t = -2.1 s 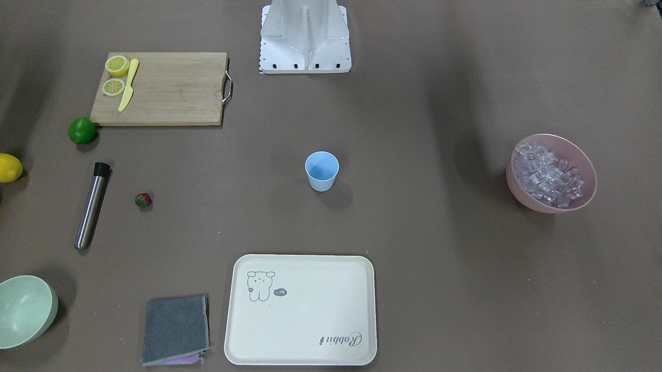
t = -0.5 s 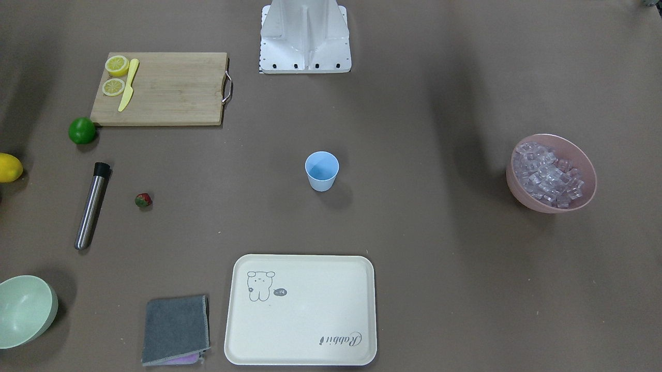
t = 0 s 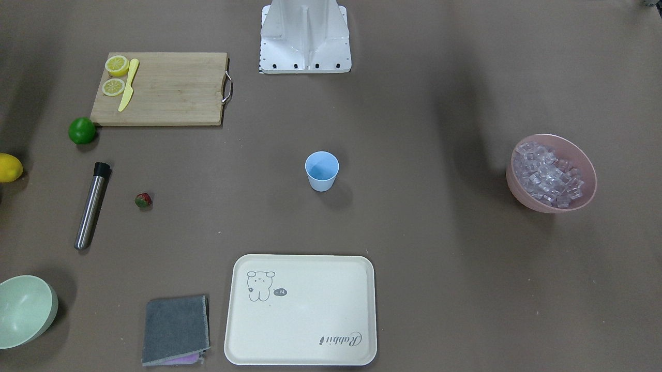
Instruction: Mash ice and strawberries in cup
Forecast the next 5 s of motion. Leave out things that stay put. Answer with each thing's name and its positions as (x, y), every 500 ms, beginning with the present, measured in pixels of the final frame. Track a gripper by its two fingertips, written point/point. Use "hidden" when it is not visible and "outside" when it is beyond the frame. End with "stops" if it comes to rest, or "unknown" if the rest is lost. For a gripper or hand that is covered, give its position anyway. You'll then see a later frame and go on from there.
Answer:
robot's left gripper: outside outside outside outside outside outside outside (659, 143)/(614, 137) (604, 156)/(563, 152) (588, 169)/(549, 166) (571, 175)/(535, 173)

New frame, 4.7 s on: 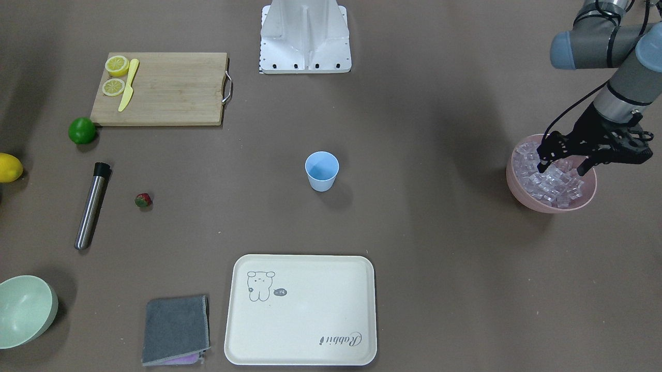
clear ice cube: (548, 168) (548, 168) (548, 168) (548, 168) (548, 168) (548, 168) (548, 168) (552, 168) (561, 167) (568, 162) (471, 159)
robot's left gripper: (579, 173)/(541, 170) (570, 175)/(534, 172) (572, 172)/(535, 169) (571, 169)/(535, 167) (570, 171)/(533, 168) (564, 171)/(529, 168) (554, 173)/(535, 171) (554, 173)/(540, 171) (571, 170)/(556, 168) (573, 166)/(558, 164) (471, 171)/(457, 168)

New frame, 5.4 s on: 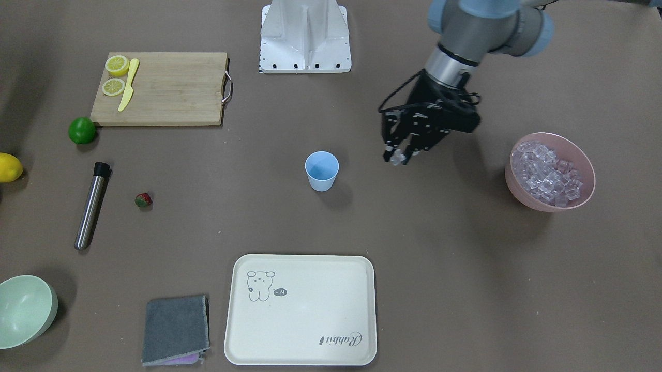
clear ice cube: (397, 158) (363, 156) (329, 154) (322, 171) (322, 178) stops
robot's left gripper: (385, 161)/(370, 158) (334, 154)/(319, 152) (329, 158)/(314, 157) (335, 161)/(310, 159) (364, 156)/(325, 151) (464, 159)/(422, 154) (547, 151)/(504, 151) (581, 145)/(543, 145) (581, 160)/(547, 160) (571, 159)/(538, 159) (563, 158)/(530, 157)

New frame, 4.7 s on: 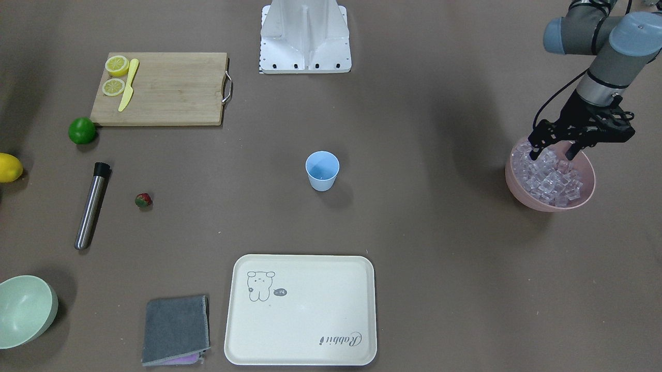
clear ice cube: (546, 158) (546, 158) (546, 158) (546, 158) (549, 153) (538, 168) (526, 184) (447, 175) (366, 165) (323, 162) (322, 166)
robot's left gripper: (568, 159)/(534, 159) (562, 157)/(530, 157) (560, 157)/(530, 156) (548, 159)/(537, 158) (548, 155)/(539, 155) (579, 161)/(569, 160) (533, 186)/(522, 185) (399, 174)/(387, 173) (338, 163)/(327, 162) (327, 164)/(316, 163) (334, 162)/(308, 159)

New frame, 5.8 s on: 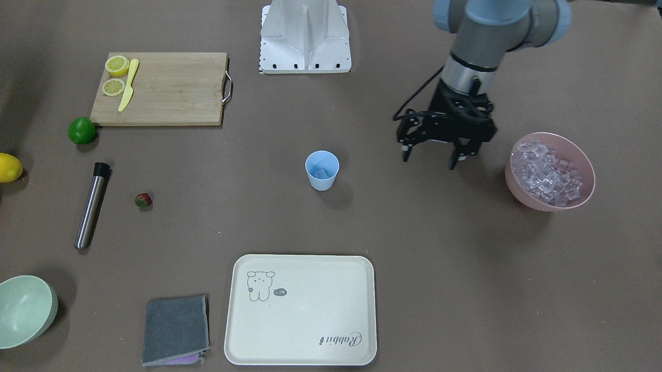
clear ice cube: (551, 178) (551, 178) (551, 178) (551, 178) (551, 178) (551, 178) (551, 178) (551, 178) (552, 178) (559, 176) (567, 173)
robot's left gripper: (449, 167)/(408, 160) (548, 160)/(504, 147) (567, 177)/(528, 160) (572, 176)/(537, 162) (571, 178)/(539, 165) (567, 180)/(537, 168) (565, 183)/(536, 171) (565, 183)/(537, 172) (560, 182)/(541, 175) (554, 179)/(546, 176) (571, 172)/(562, 168)

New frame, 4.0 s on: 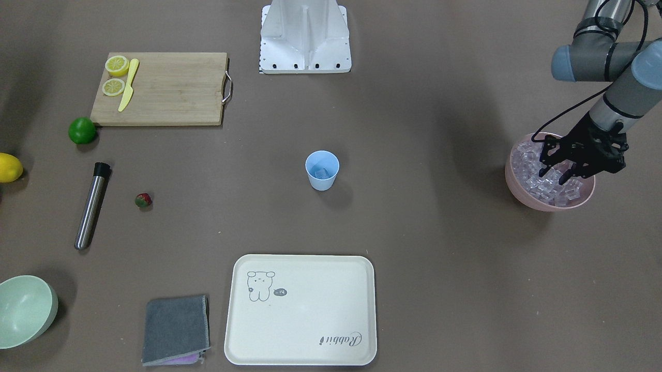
clear ice cube: (551, 178) (559, 176) (566, 174) (519, 171) (423, 167) (333, 164) (326, 168) (321, 171) stops
robot's left gripper: (560, 183)/(541, 175) (554, 179)/(546, 176) (570, 172)/(561, 168) (539, 185)/(529, 181) (395, 182)/(386, 179) (332, 164)/(324, 162) (325, 161)/(316, 158) (340, 164)/(311, 155) (395, 177)/(355, 166) (549, 179)/(503, 168) (591, 174)/(545, 164)
robot's right gripper: outside outside outside outside outside outside outside outside outside outside (114, 190)/(73, 204)

